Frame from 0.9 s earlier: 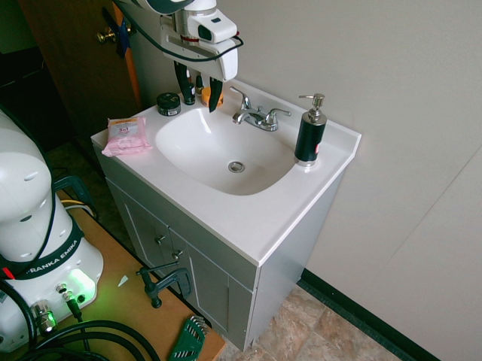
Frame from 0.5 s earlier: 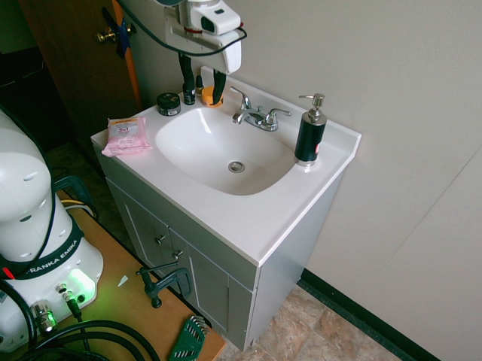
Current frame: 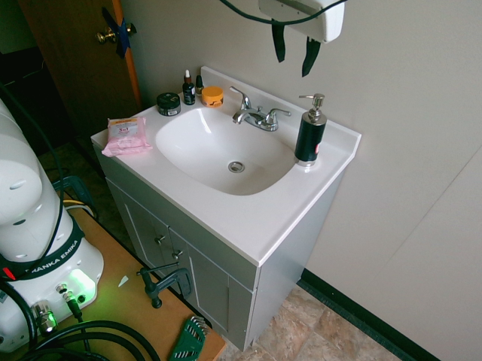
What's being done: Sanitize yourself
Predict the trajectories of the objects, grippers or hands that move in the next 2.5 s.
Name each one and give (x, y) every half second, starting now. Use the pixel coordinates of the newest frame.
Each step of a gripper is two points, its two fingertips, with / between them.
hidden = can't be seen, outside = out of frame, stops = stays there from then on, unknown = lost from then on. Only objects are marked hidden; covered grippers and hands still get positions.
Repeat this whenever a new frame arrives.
gripper: (301, 74)/(277, 59) (323, 81)/(307, 70) (325, 85)/(318, 81) (322, 92)/(321, 91) (318, 98)/(318, 98) (318, 97)/(318, 97)

